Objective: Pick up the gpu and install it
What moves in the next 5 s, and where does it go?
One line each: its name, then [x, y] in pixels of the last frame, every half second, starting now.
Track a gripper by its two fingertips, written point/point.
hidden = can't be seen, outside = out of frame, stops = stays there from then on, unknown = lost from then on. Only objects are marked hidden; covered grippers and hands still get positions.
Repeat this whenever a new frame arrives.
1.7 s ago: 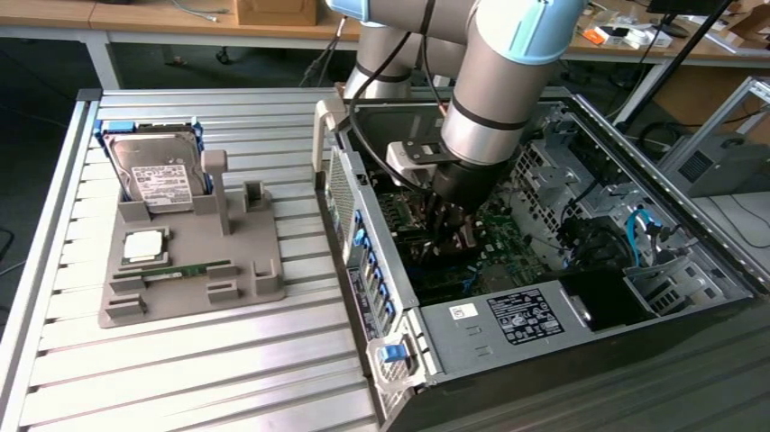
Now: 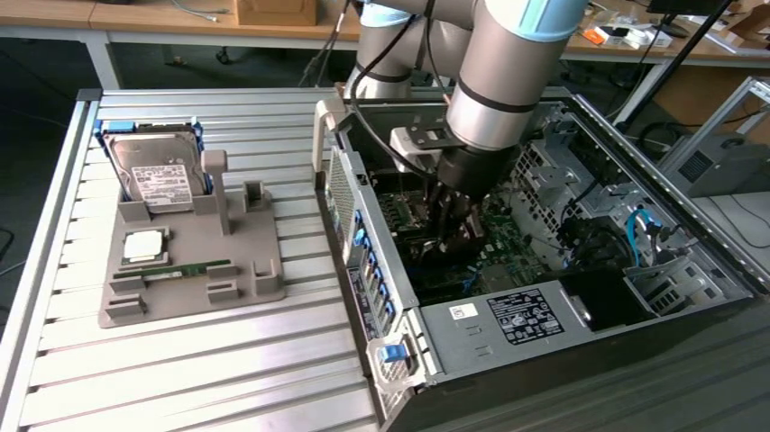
gripper: [431, 235]/[440, 254] [435, 232]/[440, 242] [446, 234]/[447, 235] [466, 232]/[466, 232] [481, 230]/[481, 231] [486, 230]/[486, 230] [486, 230]/[486, 230] [486, 230]/[486, 230] [460, 235]/[460, 235] [439, 239]/[439, 239] [426, 238]/[426, 239]

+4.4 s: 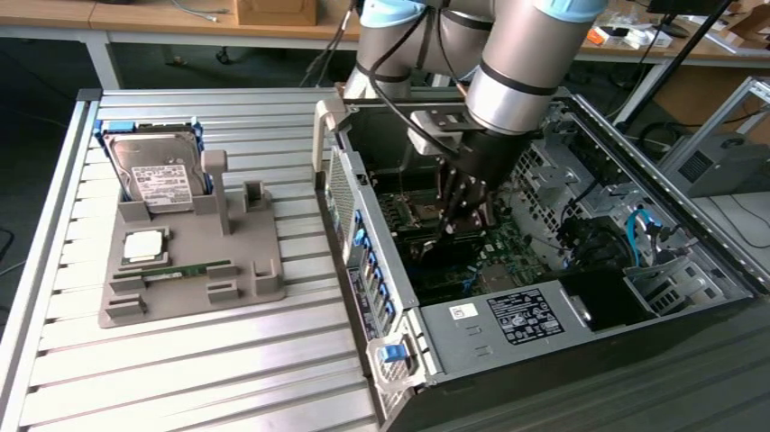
gripper: [444, 238]/[444, 238] [428, 238]/[429, 238] [419, 239]/[420, 240] [417, 240]/[418, 241] [415, 242]/[415, 242] stops

